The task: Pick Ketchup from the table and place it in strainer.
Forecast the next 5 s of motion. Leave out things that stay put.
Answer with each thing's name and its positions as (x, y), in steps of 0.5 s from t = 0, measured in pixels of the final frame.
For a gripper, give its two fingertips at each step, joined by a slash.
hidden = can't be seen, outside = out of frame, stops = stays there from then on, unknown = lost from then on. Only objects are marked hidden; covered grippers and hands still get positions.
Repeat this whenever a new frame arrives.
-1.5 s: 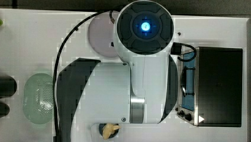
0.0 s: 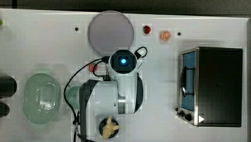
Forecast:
red ketchup bottle: hidden hidden hidden hidden hidden hidden (52, 80) hidden hidden hidden (47, 94)
gripper: (131, 80)/(111, 81) (128, 72)/(110, 75) (125, 81)/(109, 84) (125, 81)/(113, 83) (125, 79)/(113, 82) (120, 68)/(105, 72) (77, 71)/(60, 74) (47, 96)/(32, 97) (46, 95)/(32, 95) (51, 91)/(32, 89) (55, 77)/(33, 71)

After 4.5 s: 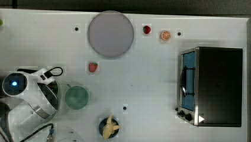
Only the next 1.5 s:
gripper: (51, 91)/(33, 89) (54, 78)/(33, 72) (93, 70)/(71, 53) (151, 82)/(136, 58)

